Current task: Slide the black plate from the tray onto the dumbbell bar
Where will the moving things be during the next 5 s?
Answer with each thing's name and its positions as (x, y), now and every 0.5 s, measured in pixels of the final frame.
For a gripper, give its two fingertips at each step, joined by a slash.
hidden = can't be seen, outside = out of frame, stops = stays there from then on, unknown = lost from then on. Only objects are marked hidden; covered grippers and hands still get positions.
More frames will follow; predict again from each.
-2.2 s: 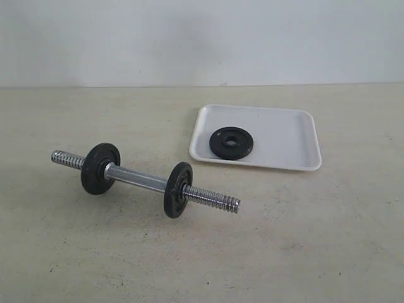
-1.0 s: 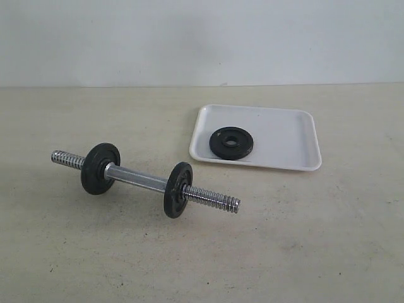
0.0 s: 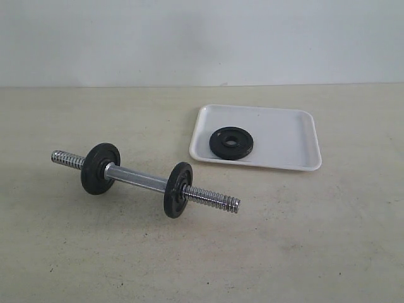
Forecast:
robot's left gripper: outside outside outside outside outside outside outside outside outside outside/(5, 65) outside/(30, 115)

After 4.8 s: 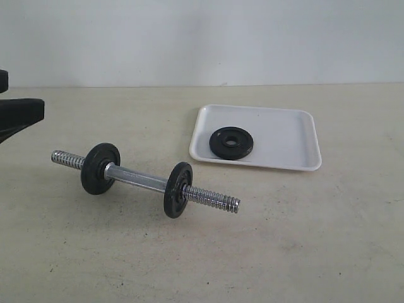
robot's left gripper: (2, 80)/(35, 109) (3, 85)/(35, 121) (59, 121)/(74, 172) (16, 75)/(47, 84) (82, 34)/(87, 55) outside/(6, 57) (127, 146)/(122, 181) (154, 176)/(146, 205) (168, 154)/(159, 203) (166, 161)/(152, 211) (165, 167)/(154, 214)

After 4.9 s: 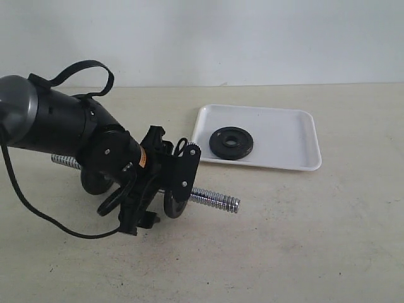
chrome dumbbell with black plates: (141, 180) (141, 180) (141, 180) (141, 180) (142, 179) (144, 178) (140, 186) (138, 187) (138, 186) (139, 184) (143, 165)
robot's left gripper: (170, 172)/(156, 220) (159, 161)/(151, 208) (164, 159)/(157, 205) (164, 161)/(158, 204) (160, 176)/(157, 199) (160, 182)/(159, 196) (164, 180)/(169, 192) (160, 172)/(166, 185) (158, 178)/(163, 190) (161, 173)/(167, 185) (161, 152)/(168, 164)
robot's right gripper: outside outside outside outside outside outside outside outside outside outside (379, 45)/(382, 45)

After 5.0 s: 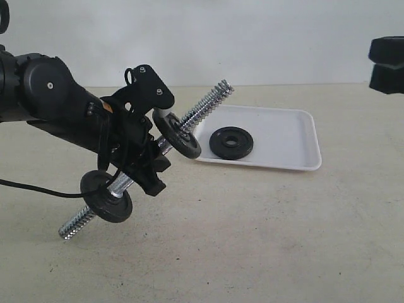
chrome dumbbell with black plates: (143, 163) (133, 160) (110, 139) (109, 144) (108, 149) (107, 153) (106, 156) stops
black weight plate: (231, 143) (231, 143) (231, 143) (231, 143) (231, 143) (231, 143) (231, 143) (230, 143) (222, 141) stops
robot's left gripper: (161, 152)/(168, 164) (151, 147)/(159, 158) (124, 129)/(132, 139) (122, 141)/(130, 152) (122, 142)/(129, 153) (122, 143)/(129, 154) (122, 146)/(129, 157) stops
robot's right gripper: (373, 45)/(375, 44) (256, 94)/(258, 94) (219, 116)/(264, 110) (198, 118)/(243, 112) (195, 142)/(227, 110) (316, 105)/(347, 55) (253, 154)/(297, 133) (215, 162)/(255, 150) (193, 148)/(232, 133) (189, 126)/(230, 114) (194, 142)/(235, 132)

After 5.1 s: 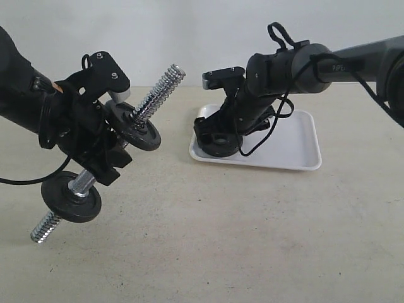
chrome dumbbell with black plates: (105, 158) (105, 158) (105, 158) (105, 158) (105, 159) (105, 160) (105, 160) (105, 160) (105, 160) (104, 162) (103, 168)
black weight plate: (220, 141) (234, 136) (234, 135) (234, 135) (234, 135) (234, 135) (234, 135) (235, 137) (249, 131) (252, 119) (245, 107)
robot's right gripper: (200, 145)/(241, 135) (216, 146)/(259, 135) (214, 141)/(256, 129) (214, 143)/(257, 131) (212, 144)/(254, 134) (213, 146)/(255, 136) (217, 147)/(253, 139) (218, 147)/(255, 138) (224, 126)/(264, 117) (242, 134)/(283, 126) (237, 117)/(271, 129)

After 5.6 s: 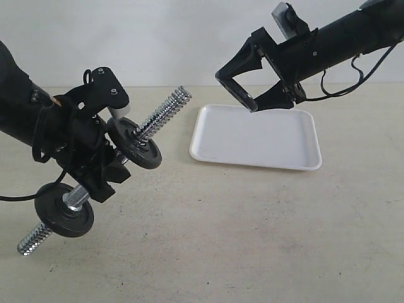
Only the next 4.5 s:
chrome dumbbell with black plates: (102, 174) (105, 182) (112, 176) (113, 171) (112, 180) (113, 177) (114, 174) stops
black weight plate: (237, 93) (235, 90) (212, 91) (203, 94) (203, 95) (204, 96) (205, 100) (204, 101) (200, 103) (199, 105)
robot's left gripper: (121, 163)/(126, 175) (127, 168)/(134, 180) (134, 163)/(140, 174) (134, 154)/(141, 165) (135, 166)/(142, 176) (135, 163)/(142, 173) (135, 157)/(142, 168) stops
robot's right gripper: (221, 78)/(246, 106) (220, 72)/(244, 105) (195, 73)/(220, 108) (187, 75)/(213, 110) (187, 75)/(213, 110) (187, 75)/(213, 110) (190, 83)/(217, 115) (188, 83)/(215, 116) (184, 88)/(213, 118) (177, 93)/(207, 122)

